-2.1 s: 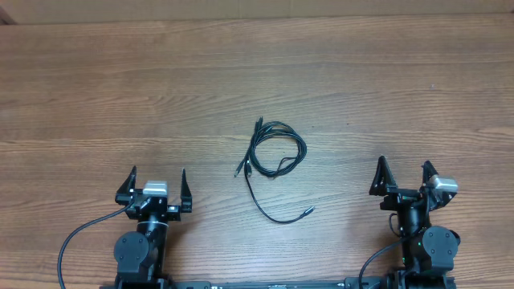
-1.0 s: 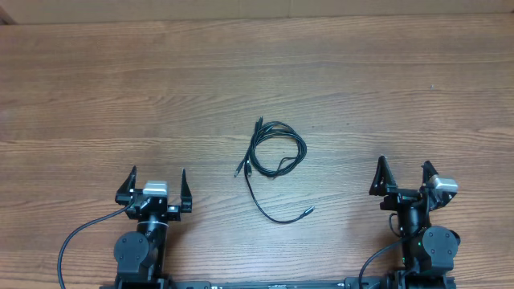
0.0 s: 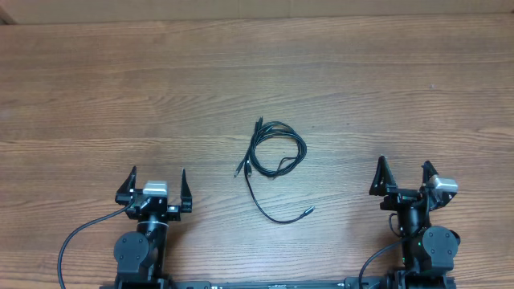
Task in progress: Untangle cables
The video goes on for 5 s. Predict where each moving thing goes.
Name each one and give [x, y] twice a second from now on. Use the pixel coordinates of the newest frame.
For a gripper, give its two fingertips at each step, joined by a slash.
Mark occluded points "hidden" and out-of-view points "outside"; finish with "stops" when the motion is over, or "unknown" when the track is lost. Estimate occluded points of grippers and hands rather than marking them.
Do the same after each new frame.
robot's left gripper: [138, 169]/[183, 171] [138, 169]/[183, 171] [138, 169]/[183, 171] [143, 155]/[189, 163] [160, 118]/[204, 133] [238, 116]/[267, 134] [256, 160]/[276, 160] [248, 155]/[262, 153] [251, 154]/[263, 153] [251, 146]/[259, 144] [253, 143]/[254, 143]
robot's right gripper: [383, 158]/[424, 162] [380, 158]/[417, 162] [380, 159]/[416, 163] [387, 165]/[426, 170] [385, 142]/[425, 151] [365, 127]/[397, 145] [352, 137]/[378, 156] [352, 137]/[377, 156] [352, 142]/[377, 161] [352, 142]/[378, 161] [352, 137]/[377, 155]

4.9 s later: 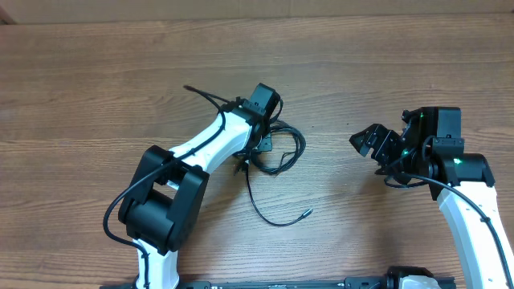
short black cable with white tag: [274, 148] [278, 120] [278, 111] [275, 116] [272, 107] [291, 86] [282, 105] [277, 111] [274, 109] [271, 106] [270, 113]
long black cable with silver plug: [274, 166] [277, 141] [275, 133] [271, 136] [269, 122] [289, 91] [285, 112] [283, 119] [282, 118] [281, 116] [277, 120]
plain black cable: [275, 148] [279, 122] [279, 114] [276, 118] [273, 110] [290, 88] [277, 106] [270, 110] [266, 104] [263, 98] [262, 104]
robot's left gripper: [252, 146]/[252, 146] [279, 101]/[279, 101] [262, 96]/[262, 96] [262, 102]/[262, 102] [252, 97]/[252, 97] [256, 107]/[256, 107] [254, 96]/[254, 96] [258, 78]/[258, 78] [257, 76]/[257, 76] [250, 77]/[251, 77] [251, 75]/[251, 75]
robot's right gripper: [352, 140]/[378, 159] [327, 117]/[348, 126] [299, 120]/[319, 127] [294, 128]/[301, 129] [289, 112]/[289, 112] [314, 76]/[314, 76] [362, 118]/[377, 134] [317, 118]/[337, 124] [291, 124]/[307, 125] [284, 100]/[297, 102] [253, 122]/[268, 114]

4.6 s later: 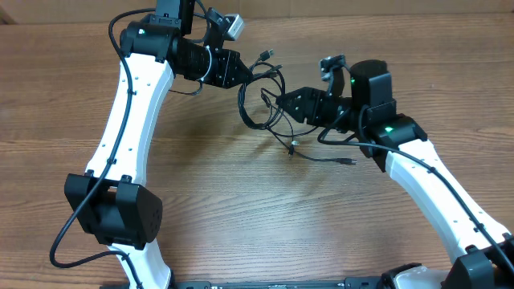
short black cable with white tag: [271, 106] [269, 115] [268, 123] [266, 130] [270, 131] [278, 128] [278, 125] [277, 118] [277, 111] [269, 117] [277, 126]
long black cable with silver plug: [281, 116] [276, 121] [270, 127] [265, 132] [269, 134] [277, 132] [276, 131] [274, 126] [271, 122] [265, 129] [269, 135]
plain black cable: [262, 96] [262, 106] [262, 115] [261, 123] [265, 123] [274, 121] [274, 119] [273, 114] [271, 108] [264, 115] [271, 121]
robot's left gripper: [250, 76]/[251, 76] [251, 75]/[251, 75] [250, 75]/[250, 75] [227, 78]/[235, 72] [239, 84]/[249, 88] [273, 98]/[281, 106] [273, 101]/[276, 102] [272, 94]/[272, 94] [269, 92]/[270, 92] [266, 94]/[266, 94] [274, 97]/[274, 97]
robot's right gripper: [279, 100]/[291, 103] [251, 124]/[266, 116] [253, 121]/[257, 118] [262, 119]/[262, 119] [281, 119]/[281, 119] [285, 118]/[285, 118] [286, 116]/[286, 116] [325, 106]/[325, 106] [319, 114]/[333, 120] [283, 104]/[305, 98] [282, 94]/[288, 90]

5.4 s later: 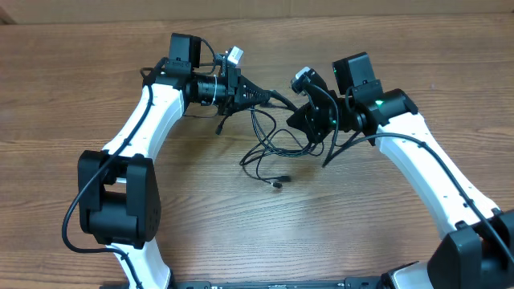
short black cable with white tag: [277, 136] [271, 163] [283, 118] [283, 117] [284, 117] [273, 106] [260, 98] [263, 69] [261, 76] [271, 84] [273, 75]
long black cable with silver plug: [271, 140] [271, 169] [279, 124] [279, 123] [280, 122] [270, 113] [259, 115] [259, 90] [260, 97] [270, 106] [272, 100]
plain black cable: [273, 131] [270, 161] [279, 115] [279, 113] [280, 111] [270, 96] [258, 86] [262, 64] [257, 70] [267, 79] [269, 69]
robot's left gripper: [267, 95]/[267, 95] [239, 89]/[239, 89] [249, 84]/[256, 85] [242, 83]/[245, 89] [277, 101]/[281, 107] [253, 87]/[253, 87] [253, 75]/[253, 75] [257, 55]/[257, 55] [260, 52]/[260, 52] [268, 69]/[268, 69] [283, 61]/[283, 61]
robot's right gripper: [292, 122]/[292, 122] [278, 141]/[278, 141] [287, 104]/[287, 104] [287, 104]/[287, 104] [287, 104]/[287, 104] [306, 80]/[315, 75] [312, 77]/[329, 87] [281, 94]/[299, 98] [262, 105]/[273, 105] [295, 93]/[295, 93] [278, 93]/[304, 92]

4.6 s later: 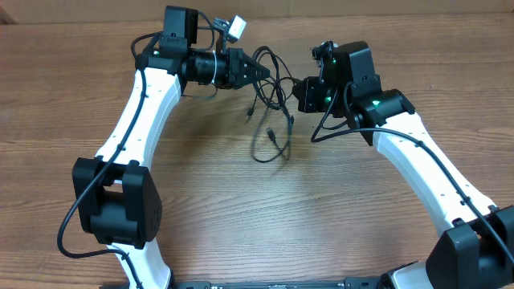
short black cable with white tag: [273, 86] [273, 72] [273, 58] [275, 55] [288, 55] [280, 63] [262, 74] [269, 74] [281, 72] [269, 65] [257, 59]
long black cable with silver plug: [272, 108] [272, 98] [272, 88] [278, 87] [299, 85] [300, 92] [288, 100] [283, 110] [279, 120] [275, 119] [270, 118]
plain black cable: [269, 81] [269, 66] [269, 50] [266, 45] [280, 42] [267, 50] [240, 60] [252, 60] [275, 58] [261, 54] [247, 51]
robot's left gripper: [269, 73]/[269, 73] [279, 53]/[279, 53] [273, 27]/[273, 27] [265, 23]/[265, 23] [258, 32]/[258, 32] [249, 37]/[249, 38] [233, 32]/[233, 32] [240, 16]/[240, 16] [279, 32]/[279, 32] [254, 26]/[254, 26] [239, 21]/[239, 21]
robot's right gripper: [294, 90]/[294, 90] [291, 86]/[321, 88] [273, 108]/[295, 102] [286, 100]/[286, 100] [303, 87]/[303, 87] [359, 97]/[359, 97] [381, 110]/[388, 112] [335, 75]/[358, 75] [278, 63]/[291, 70] [296, 105]/[299, 106] [332, 110]/[350, 119]

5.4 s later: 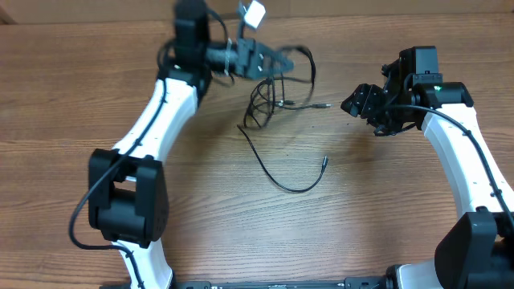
short black cable with white tag: [286, 83] [274, 86] [273, 83] [273, 83] [260, 57] [208, 46] [92, 58] [32, 114] [47, 118] stops
long black cable with silver plug: [279, 130] [265, 159] stops
plain black cable: [276, 86] [251, 123] [245, 127] [245, 127] [246, 122] [249, 118] stops
robot's left gripper: [292, 68]/[292, 68] [247, 107]/[252, 107] [219, 79]/[248, 86] [250, 81]/[264, 85] outside outside outside outside outside/[9, 21] [143, 29]/[182, 13] [215, 82]/[248, 81]
robot's right gripper: [344, 107]/[366, 118] [343, 104]/[368, 117] [341, 105]/[369, 119] [341, 105]/[369, 119] [341, 105]/[369, 119] [341, 106]/[369, 119] [341, 109]/[370, 122] [341, 109]/[370, 123] [341, 108]/[370, 121] [354, 99]/[382, 114] [356, 99]/[384, 114]

